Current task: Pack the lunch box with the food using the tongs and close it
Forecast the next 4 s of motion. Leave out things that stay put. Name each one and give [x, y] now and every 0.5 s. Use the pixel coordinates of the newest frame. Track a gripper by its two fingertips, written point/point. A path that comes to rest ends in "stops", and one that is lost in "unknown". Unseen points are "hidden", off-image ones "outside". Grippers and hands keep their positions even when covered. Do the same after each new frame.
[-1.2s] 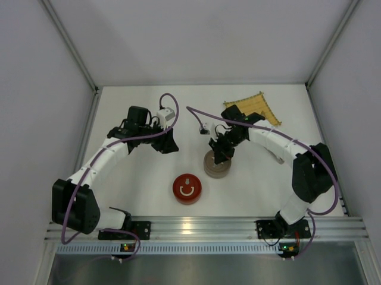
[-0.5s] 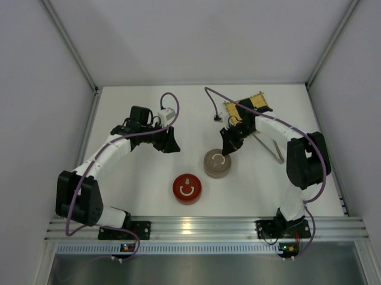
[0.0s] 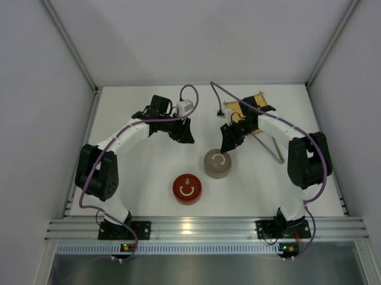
round taupe lidded container: [217, 164] [217, 164] [217, 170] [216, 177] [216, 181] [216, 184] stops
robot's left gripper: [190, 139]/[194, 142] [202, 146]/[208, 151] [205, 153]/[208, 157] [210, 167]/[212, 170] [205, 168]/[207, 172] [208, 171]/[209, 175] [202, 165]/[206, 182] [180, 123]/[193, 137] [125, 145]/[144, 150]
robot's right gripper: [221, 151]/[224, 149] [226, 152]/[229, 150] [225, 158]/[227, 157] [227, 169]/[228, 168] [230, 171]/[233, 169] [230, 169]/[233, 167] [230, 168]/[233, 164] [236, 152]/[246, 141] [249, 155]/[266, 146]

